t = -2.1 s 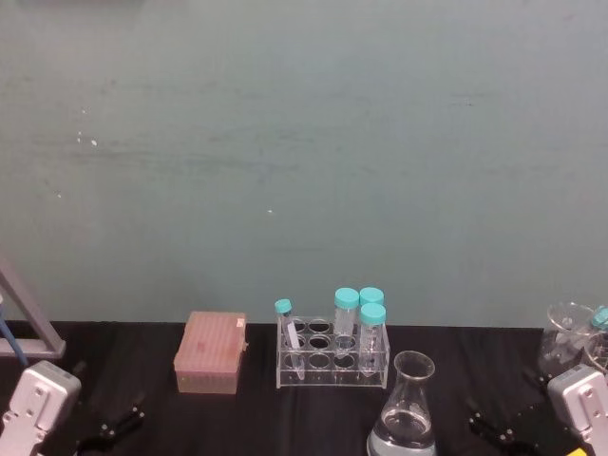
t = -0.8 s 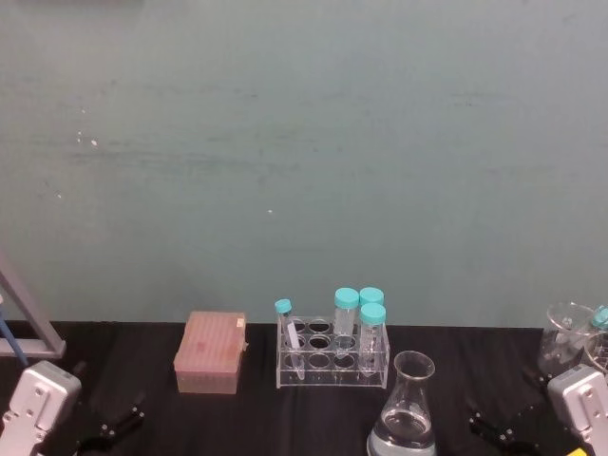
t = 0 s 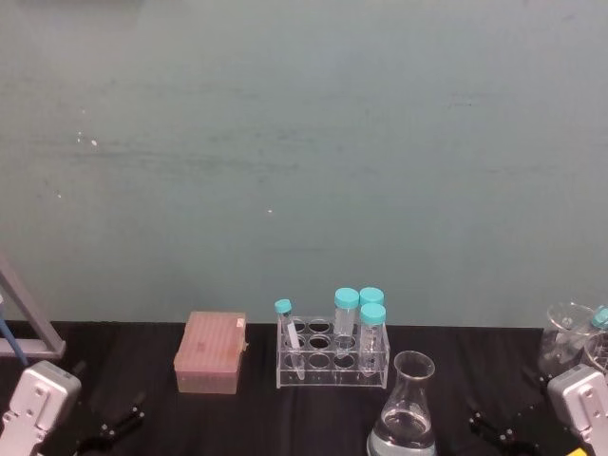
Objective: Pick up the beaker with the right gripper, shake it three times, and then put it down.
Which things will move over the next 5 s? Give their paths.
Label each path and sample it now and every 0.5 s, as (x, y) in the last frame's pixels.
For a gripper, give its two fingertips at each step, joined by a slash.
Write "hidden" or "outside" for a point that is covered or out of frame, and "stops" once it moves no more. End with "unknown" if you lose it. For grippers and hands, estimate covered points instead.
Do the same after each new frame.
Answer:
robot's right gripper: (472, 405)/(524, 374) (472, 405)/(524, 374) (478, 389)/(530, 359) (470, 309)/(527, 282) (414, 328)/(465, 305) (399, 379)/(447, 353) (396, 392)/(442, 366) (384, 396)/(428, 368) (384, 392)/(430, 366) (388, 389)/(425, 367) (396, 384)/(417, 372)

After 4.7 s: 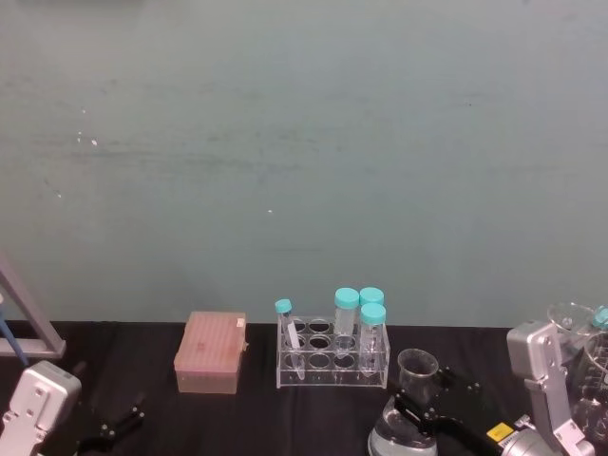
glass conical flask with clear liquid: (407, 415) (411, 403) (415, 391) (410, 368) (405, 356) (439, 372) (484, 372) (498, 361) (434, 370) (429, 379) (424, 389)
robot's right gripper: (392, 386)/(421, 370) (396, 384)/(417, 372) (402, 366)/(423, 353) (417, 326)/(436, 324) (432, 310)/(442, 321) (433, 328)/(451, 331) (473, 353)/(490, 330) (464, 347)/(481, 323) (422, 332)/(443, 322) (412, 358)/(433, 348) (409, 363)/(430, 352)

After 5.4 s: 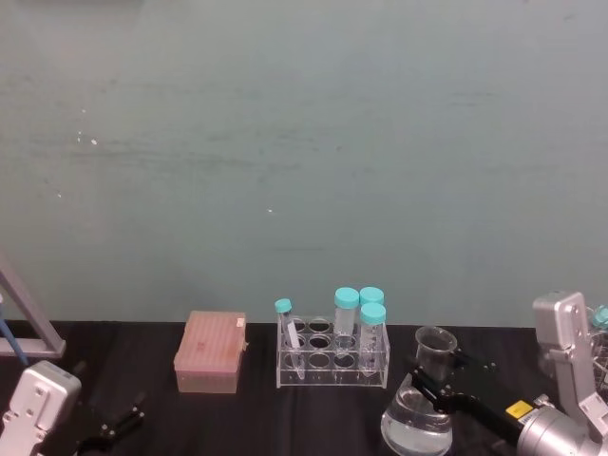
glass conical flask with clear liquid: (420, 397) (412, 375) (405, 353) (401, 368) (438, 379) (476, 391) (479, 388) (473, 389) (429, 392) (424, 392) (424, 392)
robot's right gripper: (409, 363)/(430, 352) (410, 354)/(429, 346) (434, 308)/(438, 320) (421, 322)/(428, 334) (430, 348)/(451, 340) (443, 376)/(459, 352) (444, 375)/(458, 349) (442, 373)/(458, 349) (416, 355)/(437, 343) stops

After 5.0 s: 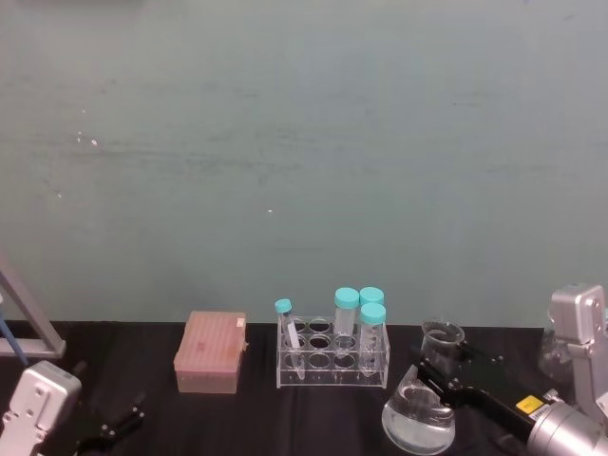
glass conical flask with clear liquid: (424, 392) (409, 380) (398, 365) (397, 363) (406, 376) (416, 391) (485, 397) (515, 379) (518, 372) (458, 387) (441, 392)
robot's right gripper: (414, 354)/(435, 344) (410, 342)/(429, 335) (420, 310)/(429, 317) (422, 316)/(429, 326) (427, 320)/(434, 331) (428, 343)/(443, 347) (458, 372)/(478, 354) (479, 365)/(495, 339) (483, 356)/(498, 330) (432, 354)/(453, 339) (421, 362)/(442, 349)

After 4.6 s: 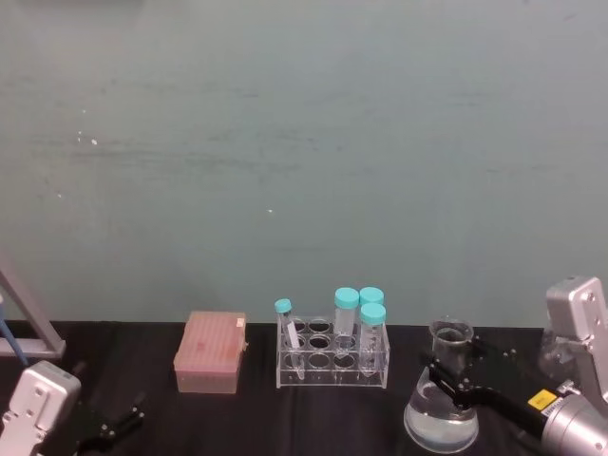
glass conical flask with clear liquid: (443, 390) (440, 392) (438, 394) (434, 396) (440, 396) (446, 393) (431, 396) (421, 400) (419, 406) stops
robot's right gripper: (426, 355)/(447, 342) (421, 362)/(442, 349) (420, 361)/(442, 348) (419, 361)/(440, 348) (421, 363)/(442, 350) (434, 360)/(455, 347) (419, 361)/(439, 349) (410, 366)/(429, 355) (405, 373)/(425, 362) stops

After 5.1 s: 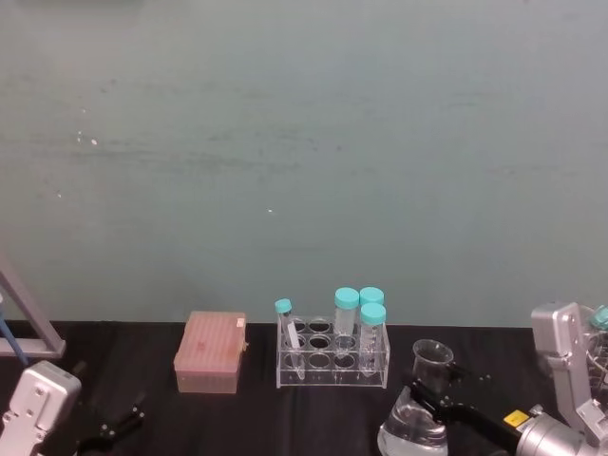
glass conical flask with clear liquid: (417, 408) (413, 413) (411, 413) (411, 410) (416, 399) (413, 389) (415, 396) (414, 400) (412, 403) (408, 407) (408, 408)
robot's right gripper: (406, 376)/(426, 366) (401, 381)/(420, 371) (401, 380)/(420, 370) (400, 377)/(420, 367) (406, 364)/(426, 354) (404, 349)/(424, 339) (405, 361)/(425, 351) (408, 367)/(428, 358) (404, 367)/(424, 358) (398, 372)/(418, 363) (397, 376)/(417, 367)

